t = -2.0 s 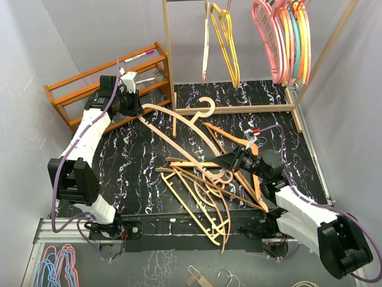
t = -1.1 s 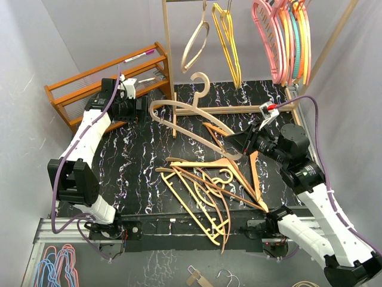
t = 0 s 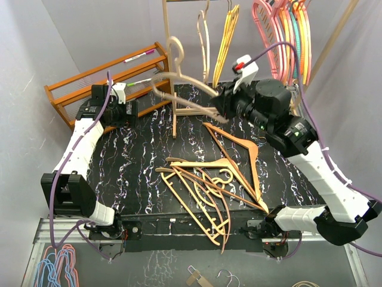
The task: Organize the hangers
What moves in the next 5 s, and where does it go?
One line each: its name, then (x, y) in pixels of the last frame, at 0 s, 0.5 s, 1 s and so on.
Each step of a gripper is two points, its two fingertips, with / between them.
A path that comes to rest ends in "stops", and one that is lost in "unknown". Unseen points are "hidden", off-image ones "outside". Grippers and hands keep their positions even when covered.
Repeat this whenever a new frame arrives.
beige plastic hanger: (187, 85) (198, 64) (199, 52) (204, 43) (231, 40) (215, 36) (203, 35) (206, 32) (201, 34) (199, 36) (197, 35)
beige plastic hanger: (204, 42) (207, 39) (209, 37) (212, 36) stops
left gripper: (135, 128)/(137, 102) (135, 129)/(137, 103) (135, 129)/(137, 103) (135, 129)/(137, 104) (135, 130)/(137, 105) (134, 130)/(136, 105) (134, 130)/(135, 105) (133, 131)/(135, 106) (134, 132)/(136, 107) (137, 136)/(140, 111) (147, 145)/(151, 120)
right gripper: (212, 99)/(217, 105) (224, 80)/(228, 88) (226, 68)/(230, 76) (231, 58)/(234, 68) (250, 60)/(254, 70) (232, 56)/(236, 65) (219, 51)/(223, 60) (221, 44)/(225, 53) (218, 45)/(222, 53) (219, 64)/(224, 74) (227, 110)/(234, 125)

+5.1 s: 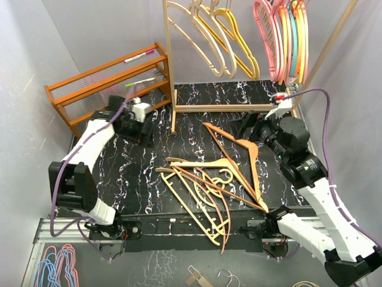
wooden hanger: (221, 178) (221, 178) (221, 178) (218, 175) (203, 165) (181, 152) (179, 147) (182, 146) (183, 146) (186, 143) (194, 138)
left gripper: (149, 148)/(153, 122) (179, 159)/(192, 142) (197, 168)/(213, 156) (193, 166)/(204, 158) (175, 159)/(180, 154) (148, 151)/(152, 146) (143, 153)/(146, 147) (145, 152)/(148, 146) (147, 150)/(150, 145) (146, 147)/(151, 139) (141, 138)/(153, 126)
right gripper: (229, 122)/(236, 139) (227, 133)/(234, 148) (232, 131)/(238, 147) (231, 132)/(237, 148) (224, 138)/(232, 152) (215, 149)/(219, 160) (211, 156)/(208, 163) (202, 155)/(208, 158) (203, 157)/(208, 160) (207, 158)/(211, 161) (214, 155)/(218, 158)

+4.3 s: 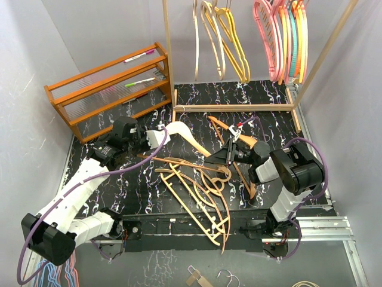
wooden hanger: (183, 145) (191, 140) (199, 135) (197, 135) (188, 139) (187, 138) (187, 139) (194, 121) (200, 102) (204, 80) (201, 49)
left gripper: (147, 149)/(150, 144) (143, 141)/(152, 131) (138, 133)/(154, 117) (146, 118)/(157, 105) (162, 100)/(162, 93) (163, 86)/(163, 82) (165, 107)/(165, 103) (155, 117)/(159, 110) (143, 125)/(153, 115) (136, 132)/(149, 120) (136, 134)/(147, 123)
right gripper: (204, 159)/(209, 161) (211, 156)/(216, 159) (218, 153)/(223, 157) (219, 153)/(223, 157) (214, 154)/(218, 158) (212, 153)/(216, 157) (210, 152)/(214, 156) (216, 138)/(220, 142) (222, 124)/(227, 129) (223, 104)/(228, 110) (216, 74)/(220, 80)

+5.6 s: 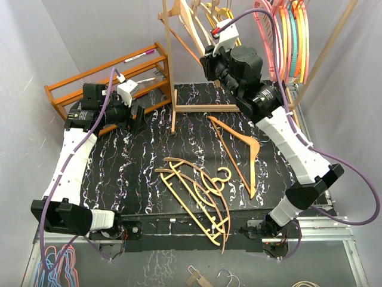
beige plastic hanger: (201, 33) (200, 33) (199, 32) (206, 33) (223, 34) (231, 36) (233, 38) (231, 38) (231, 38) (233, 38) (235, 38)
wooden hanger: (189, 35) (190, 33) (193, 33) (203, 35) (220, 37) (229, 38) (227, 40) (224, 41) (224, 41) stops
peach plastic hanger: (201, 187) (201, 187) (201, 187) (201, 187) (201, 187) (201, 187) (201, 187) (200, 185) (197, 179) (190, 172) (179, 165)
beige plastic hanger: (215, 35) (215, 34) (214, 34) (218, 34) (229, 35) (235, 36) (236, 38) (234, 38) (234, 38) stops
yellow hangers: (229, 40) (229, 39) (229, 39) (231, 39) (236, 39) (241, 39) (239, 40) (236, 41) (237, 41) stops
left gripper: (136, 135)/(147, 124) (136, 136)/(147, 125) (136, 137)/(148, 126) (136, 138)/(148, 128) (137, 139)/(149, 130) (150, 148)/(163, 136) (174, 163)/(191, 150) (179, 167)/(195, 159) (167, 162)/(177, 157) (153, 157)/(158, 153) (140, 153)/(144, 149)
right gripper: (201, 59)/(205, 65) (201, 56)/(205, 62) (203, 56)/(207, 62) (211, 61)/(216, 66) (225, 68)/(230, 78) (227, 96)/(236, 113) (227, 132)/(240, 147) (226, 135)/(239, 151) (223, 147)/(237, 162) (219, 160)/(233, 174) (211, 171)/(226, 182)

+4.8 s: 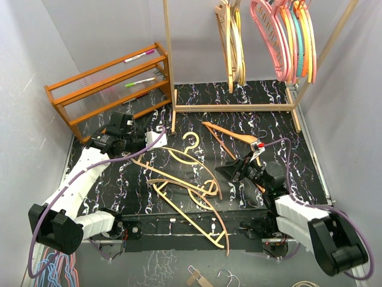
peach plastic hanger: (179, 165) (179, 166) (180, 164) (183, 157) (198, 127) (229, 92) (219, 46) (212, 26) (198, 23) (181, 27) (182, 29)
left gripper: (140, 153)/(144, 149) (140, 153)/(144, 149) (139, 152)/(144, 148) (139, 151)/(145, 146) (138, 151)/(154, 138) (131, 129)/(145, 110) (118, 128)/(125, 102) (118, 129)/(126, 105) (125, 139)/(135, 118) (148, 164)/(164, 148) (156, 173)/(176, 160)
right gripper: (215, 169)/(230, 182) (201, 176)/(216, 181) (204, 179)/(214, 183) (208, 176)/(214, 180) (216, 147)/(222, 152) (245, 116)/(251, 122) (228, 66)/(233, 73) (218, 45)/(223, 52) (203, 41)/(208, 48) (188, 51)/(193, 58) (199, 76)/(209, 93)

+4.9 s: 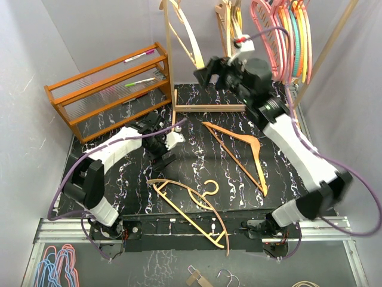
peach plastic hanger: (194, 207) (194, 207) (197, 205) (185, 191) (175, 178) (174, 170) (177, 162) (190, 140) (227, 124) (230, 64) (213, 40)
left gripper: (155, 170)/(175, 157) (162, 186)/(184, 178) (167, 181)/(173, 179) (151, 174)/(156, 170) (138, 167)/(142, 162) (136, 159)/(141, 155) (139, 153)/(144, 149) (145, 146)/(159, 132) (134, 108)/(145, 80) (115, 104)/(120, 73) (116, 109)/(120, 80)
right gripper: (194, 72)/(204, 88) (228, 100)/(236, 122) (245, 106)/(234, 130) (224, 147)/(227, 163) (205, 183)/(220, 192) (201, 187)/(207, 190) (205, 175)/(211, 179) (214, 152)/(220, 158) (235, 134)/(241, 140) (233, 83)/(238, 90) (216, 57)/(221, 64)

